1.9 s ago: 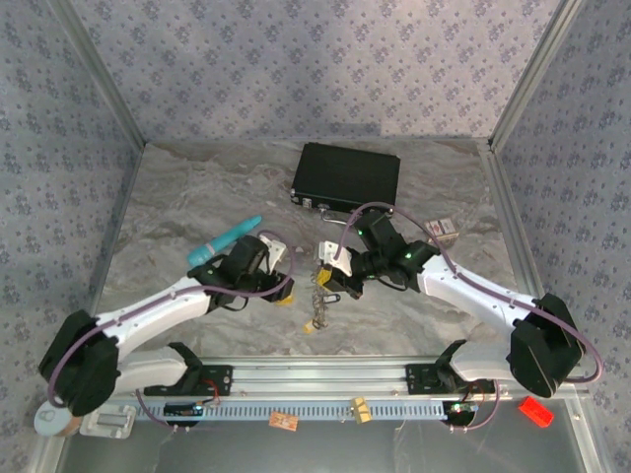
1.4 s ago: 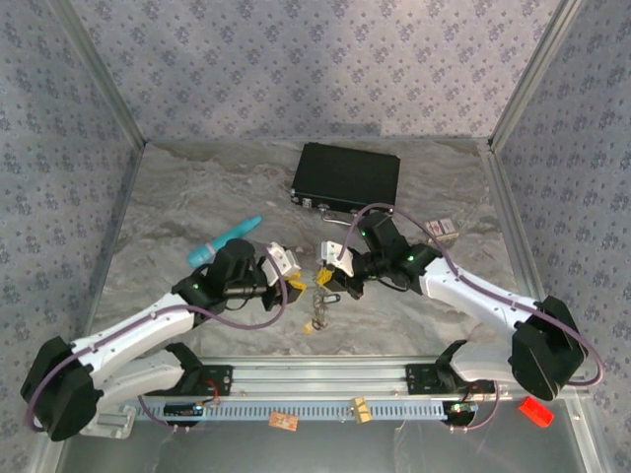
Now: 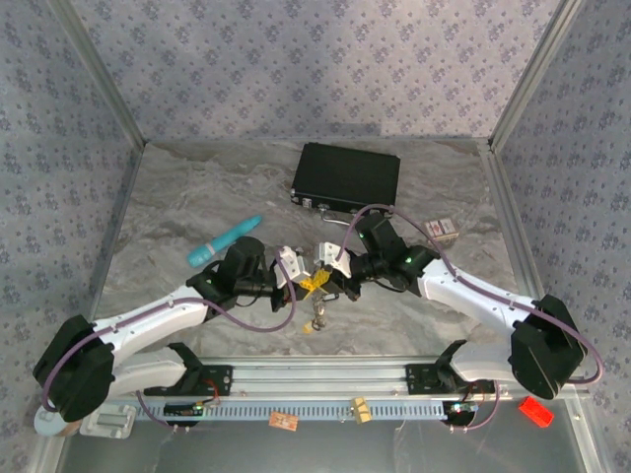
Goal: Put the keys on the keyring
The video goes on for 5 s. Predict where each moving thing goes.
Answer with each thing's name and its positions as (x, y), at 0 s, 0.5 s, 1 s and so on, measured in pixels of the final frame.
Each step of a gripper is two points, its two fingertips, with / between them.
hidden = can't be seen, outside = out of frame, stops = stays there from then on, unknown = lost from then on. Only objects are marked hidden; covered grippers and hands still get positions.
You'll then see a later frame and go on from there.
key with yellow head: (310, 291) (311, 292) (311, 294) (299, 297) (282, 298) (282, 298) (286, 299) (287, 299) (286, 299) (286, 299) hidden
robot's left gripper: (316, 287)/(316, 287) (316, 292)/(316, 292) (316, 293)/(316, 293) (305, 280)/(310, 303) (252, 267)/(279, 277) (253, 304)/(270, 297) (272, 305)/(281, 300) (276, 307)/(281, 304) (277, 306)/(280, 305) (278, 304)/(278, 304) (268, 277)/(268, 277)

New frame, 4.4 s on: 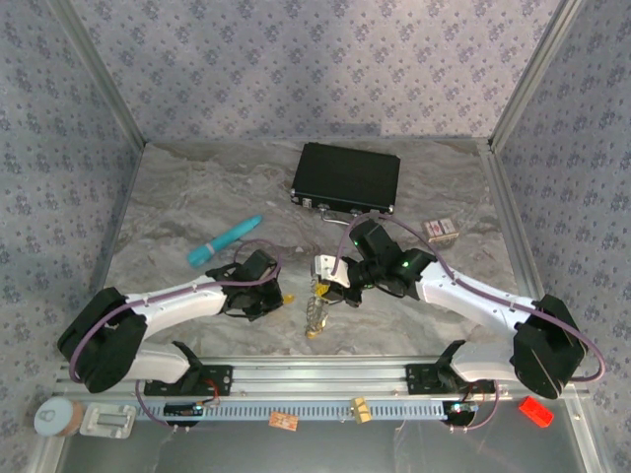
key with yellow head: (286, 299) hidden (284, 277) (299, 289) (304, 292) (305, 294) (303, 295) (302, 296) (302, 298) (299, 303) (296, 310)
key with black tag: (333, 301) (333, 301) (331, 303) (330, 304) (330, 304) (329, 304) (329, 304) (329, 304) (328, 305) (323, 306) (318, 307)
robot's left gripper: (279, 304)/(279, 304) (268, 282)/(268, 282) (283, 275)/(283, 275) (298, 289)/(298, 289) (304, 292)/(304, 292) (304, 293)/(304, 293) (302, 294)/(302, 294) (302, 295)/(302, 295) (302, 298)/(302, 298) (302, 295)/(301, 312) (283, 278)/(289, 292)

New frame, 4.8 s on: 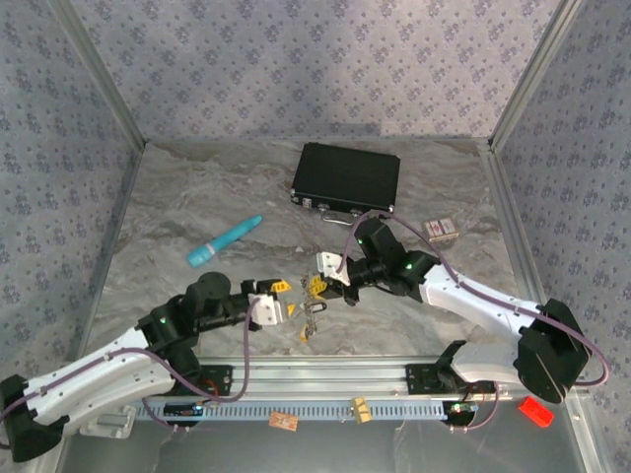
robot's left gripper: (290, 289)/(293, 304) (294, 282)/(298, 293) (301, 288)/(305, 299) (300, 287)/(302, 294) (302, 292)/(302, 292) (307, 294)/(309, 299) (295, 287)/(299, 297) (299, 293)/(301, 301) (298, 290)/(301, 299) (301, 293)/(302, 297) (301, 296)/(301, 296)

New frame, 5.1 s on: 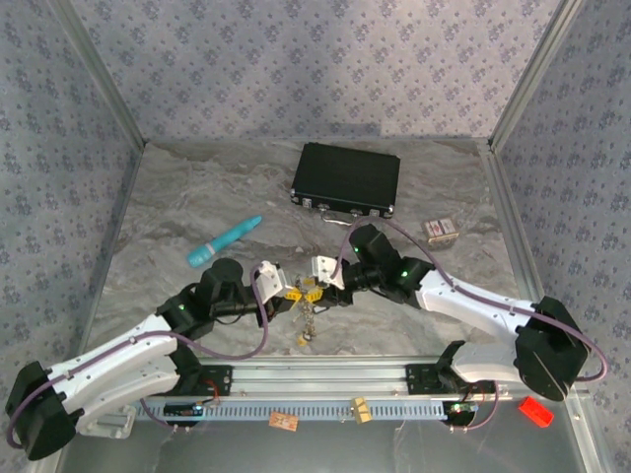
large metal keyring: (306, 307) (301, 289) (274, 295) (273, 296) (271, 297) (270, 297) (273, 297) (272, 297) (272, 299) (277, 301) (288, 303)
key with yellow head: (299, 311) (295, 301) (279, 296) (277, 297) (275, 298) (274, 298) (276, 299) (275, 299) (279, 301) (290, 304) (299, 306)
key with yellow tag: (303, 340) (307, 314) (263, 299) (264, 307) (257, 315) (260, 309) (262, 312) (260, 312) (262, 313) (265, 314) (273, 318)
key with black tag: (319, 308) (310, 305) (261, 300) (266, 306) (262, 308) (260, 306) (262, 309) (259, 310) (262, 313) (268, 320) (279, 324)
robot's left gripper: (301, 295)/(301, 295) (287, 272)/(287, 272) (278, 270)/(278, 270) (279, 277)/(279, 277) (278, 280)/(278, 280) (276, 280)/(276, 280) (275, 281)/(275, 281) (275, 281)/(275, 281) (275, 281)/(275, 281) (262, 276)/(272, 269) (264, 264)/(275, 273)
robot's right gripper: (304, 298)/(303, 285) (309, 289)/(310, 279) (286, 306)/(289, 292) (279, 295)/(288, 277) (276, 295)/(279, 287) (278, 292)/(278, 291) (281, 303)/(286, 289) (278, 295)/(284, 282) (272, 290)/(277, 280) (275, 283)/(275, 282) (292, 282)/(292, 282)

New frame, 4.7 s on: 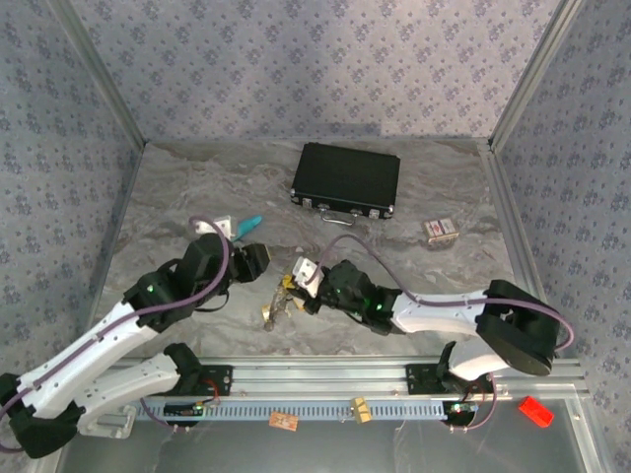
large metal keyring: (279, 302) (293, 305) (304, 307) (308, 308) (308, 307) (308, 305) (307, 303) (305, 303) (307, 301) stops
key with yellow head: (295, 305) (301, 306) (310, 307) (318, 306) (318, 306) (319, 306) (319, 306) (313, 306) (313, 302) (316, 302) (319, 303)
key with yellow tag: (266, 314) (277, 320) (289, 326) (296, 330) (295, 331) (296, 332) (296, 331) (291, 334) (297, 327) (304, 328) (303, 329)
key with black tag: (270, 323) (286, 325) (295, 326) hidden hidden hidden hidden (297, 309) (303, 308) stops
robot's left gripper: (247, 254)/(264, 251) (281, 274)/(287, 287) (299, 284)/(301, 292) (303, 287)/(305, 295) (306, 293)/(306, 293) (307, 292)/(307, 292) (307, 291)/(307, 291) (306, 292)/(306, 292) (309, 288)/(309, 288) (309, 287)/(309, 287) (306, 281)/(309, 290)
robot's right gripper: (282, 282)/(282, 282) (298, 286)/(298, 285) (305, 292)/(305, 292) (305, 295)/(305, 294) (307, 292)/(307, 281) (313, 293)/(313, 284) (312, 294)/(312, 290) (309, 295)/(309, 294) (312, 295)/(312, 284) (310, 290)/(310, 287) (311, 290)/(311, 290)

